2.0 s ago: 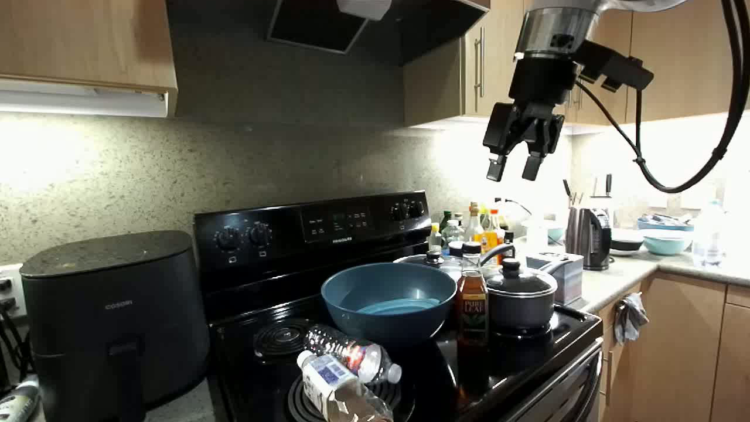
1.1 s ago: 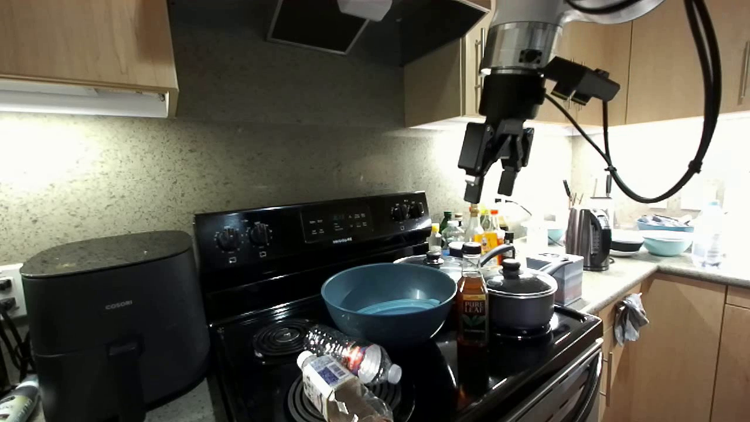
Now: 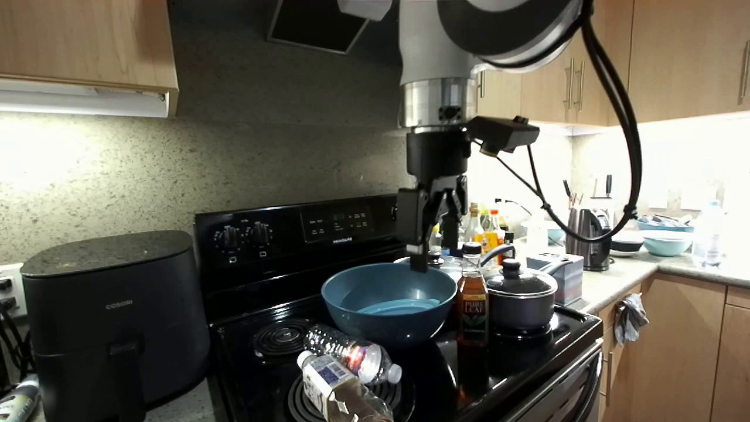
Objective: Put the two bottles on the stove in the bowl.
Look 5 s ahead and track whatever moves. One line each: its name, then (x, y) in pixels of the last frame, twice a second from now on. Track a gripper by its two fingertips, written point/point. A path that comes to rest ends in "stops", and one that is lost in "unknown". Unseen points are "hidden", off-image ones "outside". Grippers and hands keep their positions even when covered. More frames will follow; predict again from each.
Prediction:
bottle of brown drink with white label: (345, 394) (345, 394) (345, 394) (346, 394) (348, 394) (350, 394) (352, 395) (353, 394) (351, 367) (370, 335) (402, 310)
gripper: (451, 247)/(421, 268) (408, 296)/(372, 326) (396, 303)/(356, 331) (353, 345)/(304, 376) (361, 367)/(311, 398) (372, 371)/(323, 399) (372, 389)/(326, 418) (363, 399)/(334, 418) (353, 374)/(325, 389) (373, 315)/(343, 325) (421, 297)/(389, 301)

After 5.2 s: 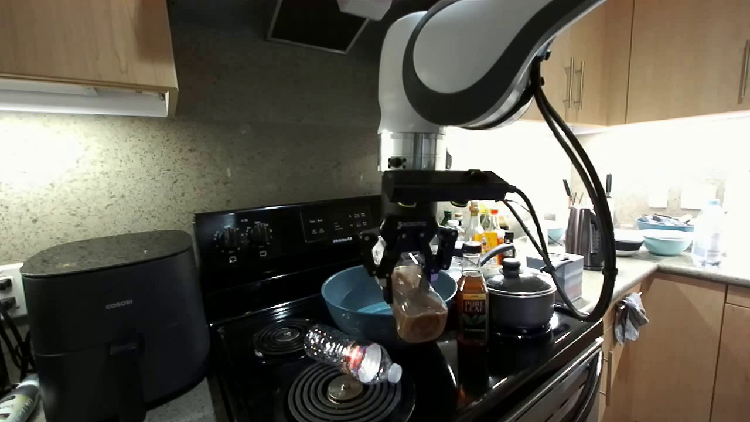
bottle of brown drink with white label: (415, 300) (393, 285) (379, 275) (380, 294) (379, 308) (385, 307) (392, 306) (398, 305) (403, 305) stops
gripper: (422, 297)/(390, 301) (401, 283)/(372, 282) (396, 273)/(372, 268) (397, 301)/(375, 295) (396, 318)/(373, 311) (404, 315)/(382, 308) (411, 321)/(385, 313) (412, 317)/(373, 306) (376, 292)/(327, 285) (360, 305)/(299, 306) (384, 329)/(328, 343)

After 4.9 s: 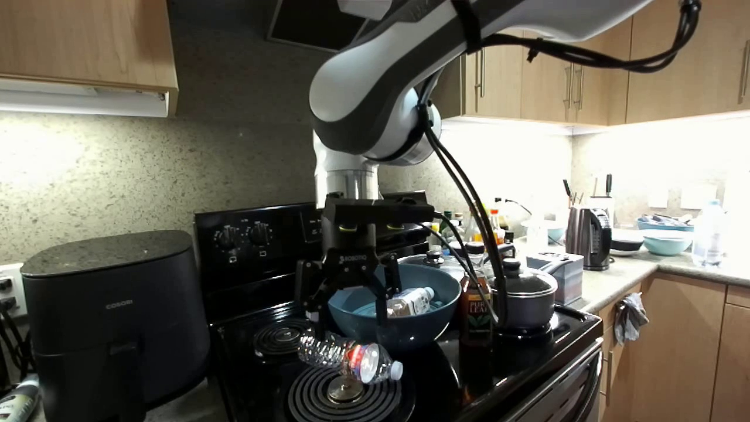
gripper: (381, 326)/(324, 338) (383, 344)/(334, 367) (368, 334)/(326, 363) (363, 330)/(322, 358) (361, 331)/(320, 358) (352, 330)/(310, 358) (338, 342)/(294, 376) (355, 339)/(319, 373) (358, 340)/(330, 367) (357, 341)/(346, 351) (357, 338)/(342, 352)

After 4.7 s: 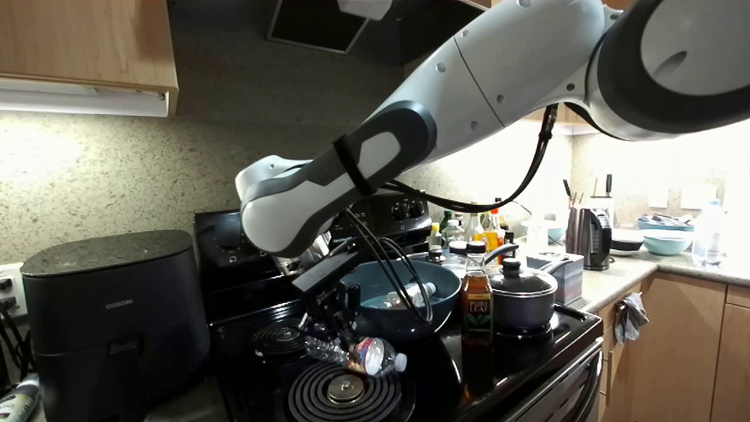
clear water bottle with red label: (354, 351) (353, 352) (347, 347) (333, 323) (323, 263) (359, 242) (388, 267) (389, 272) (388, 262) (404, 270) (385, 283)
gripper: (355, 342)/(349, 348) (354, 340)/(341, 352) (349, 342)/(349, 343) (332, 319)/(331, 319) (323, 253)/(322, 253) (359, 230)/(358, 230) (386, 249)/(385, 249) (386, 255)/(386, 255) (384, 246)/(384, 246) (393, 258)/(382, 255) (401, 258)/(375, 251)

